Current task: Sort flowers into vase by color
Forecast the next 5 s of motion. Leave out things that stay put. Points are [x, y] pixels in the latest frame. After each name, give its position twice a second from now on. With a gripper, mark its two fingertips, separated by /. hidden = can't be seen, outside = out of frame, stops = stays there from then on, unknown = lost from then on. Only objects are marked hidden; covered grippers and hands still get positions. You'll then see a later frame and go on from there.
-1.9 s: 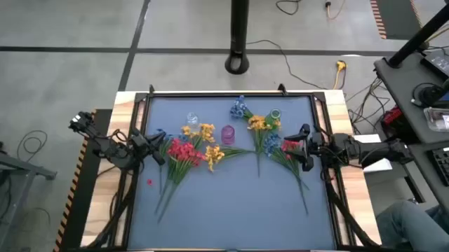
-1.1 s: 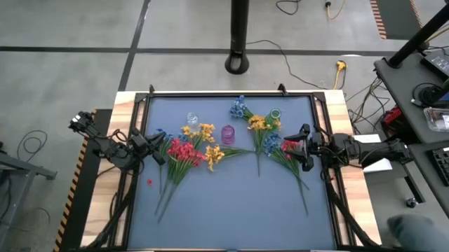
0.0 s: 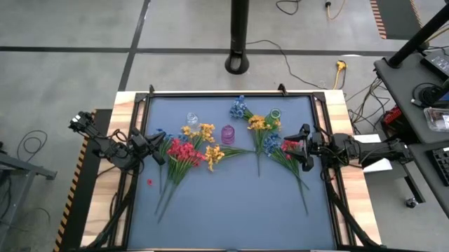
robot's left gripper: [165, 133]/[165, 133] [165, 133]/[165, 133] [165, 133]/[165, 133] [167, 135]/[167, 135] [171, 141]/[171, 141] [177, 149]/[177, 149] [193, 166]/[193, 166] [200, 187]/[200, 187] [203, 161]/[203, 161] [202, 146]/[202, 146] [203, 146]/[203, 146]
robot's right gripper: [283, 152]/[282, 141] [283, 152]/[282, 141] [283, 152]/[282, 141] [285, 149]/[284, 138] [290, 145]/[287, 134] [282, 144]/[282, 137] [276, 154]/[274, 145] [263, 156]/[265, 144] [246, 156]/[248, 144] [238, 159]/[240, 146] [236, 158]/[237, 149]

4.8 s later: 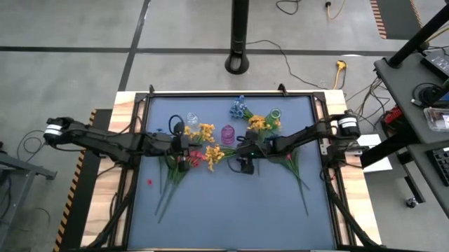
yellow flower bunch: [222, 155] [222, 155] [222, 156] [227, 151] [233, 136] [233, 117] [227, 105] [221, 98] [219, 98] [216, 98] [213, 99]
robot's left gripper: [203, 146]/[203, 146] [203, 142]/[203, 142] [197, 128]/[197, 128] [197, 127]/[197, 127] [198, 131]/[198, 131] [196, 129]/[196, 129] stops
robot's right gripper: [236, 158]/[238, 147] [237, 155]/[238, 153] [236, 153]/[236, 153] [240, 158]/[240, 157] [239, 141]/[239, 141] [236, 129]/[236, 128] [227, 114]/[227, 113] [221, 111]/[221, 111] [221, 108]/[222, 108] [219, 111]/[219, 110] [217, 113]/[217, 112]

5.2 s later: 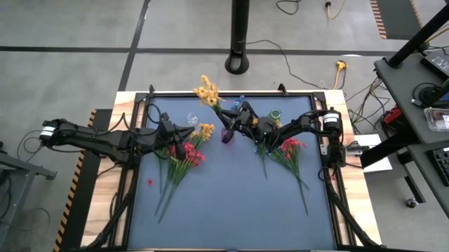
yellow flower bunch: [212, 99] [217, 109] [221, 112] stops
robot's left gripper: [194, 129]/[194, 129] [194, 130]/[194, 130] [195, 135]/[195, 135] [192, 150]/[193, 151] [183, 159]/[185, 161] [175, 165]/[177, 167] [160, 161]/[166, 164] [148, 158]/[156, 163] [153, 159]/[161, 163] [157, 160]/[165, 164] [156, 161]/[161, 163]
robot's right gripper: [217, 113]/[218, 110] [216, 117]/[221, 110] [227, 124]/[232, 113] [238, 136]/[243, 124] [244, 150]/[247, 138] [251, 156]/[254, 144] stops

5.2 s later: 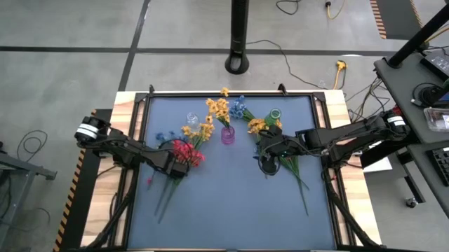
blue flower bunch: [163, 149] [166, 146] [175, 137] [178, 121] [180, 105] [176, 99] [176, 93] [183, 90] [186, 91] [191, 96] [194, 99]
robot's left gripper: [158, 162]/[159, 163] [154, 159]/[154, 160] [163, 148]/[163, 149] [173, 121]/[173, 122] [183, 113]/[184, 114] [184, 104]/[185, 104] [184, 98]/[184, 99] [189, 100]/[189, 101] [189, 101]/[191, 102] [188, 111]/[194, 117] [184, 115]/[192, 122]

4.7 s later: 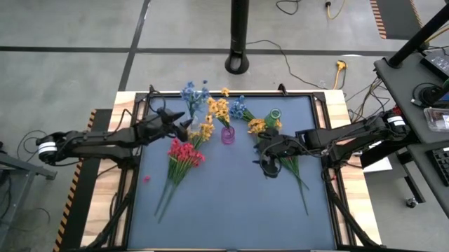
yellow flower bunch: [261, 136] [261, 136] [261, 136] [261, 136] [261, 136] [261, 136] [261, 136] [262, 136] [256, 139] [250, 140] [245, 137]
robot's left gripper: [185, 114]/[192, 120] [184, 119]/[193, 127] [181, 134]/[187, 142] [169, 139]/[177, 146] [181, 143]/[187, 151] [180, 142]/[187, 150] [180, 140]/[187, 148] [184, 145]/[190, 154] [194, 149]/[198, 160] [209, 154]/[213, 169] [222, 161]/[225, 177]
robot's right gripper: [253, 161]/[254, 149] [254, 163]/[254, 150] [254, 163]/[255, 150] [271, 163]/[275, 154] [275, 159]/[281, 151] [266, 162]/[272, 154] [260, 162]/[266, 156] [262, 162]/[265, 159] [267, 159]/[268, 158] [268, 154]/[268, 154] [261, 155]/[261, 155]

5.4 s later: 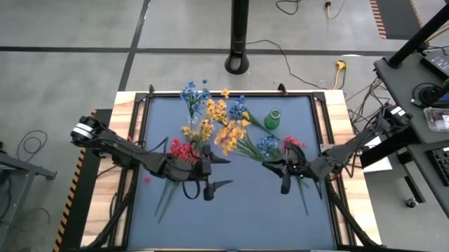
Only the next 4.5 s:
yellow flower bunch: [241, 143] [234, 151] [228, 153] [226, 154] [224, 156] [224, 158] [228, 161] [229, 160] [230, 160] [235, 146]
robot's left gripper: [231, 163]/[232, 180] [240, 159]/[243, 177] [245, 159]/[247, 178] [245, 163]/[246, 169] [240, 162]/[241, 165] [234, 163]/[235, 165] [238, 165]/[239, 167] [239, 164]/[239, 166] [237, 162]/[239, 169] [221, 158]/[224, 171]
robot's right gripper: [262, 163]/[262, 163] [252, 171]/[252, 171] [244, 171]/[244, 171] [243, 172]/[243, 170] [244, 173]/[246, 163] [242, 175]/[245, 160] [231, 172]/[234, 159] [229, 169]/[230, 164] [229, 168]/[229, 167] [233, 152]/[233, 152]

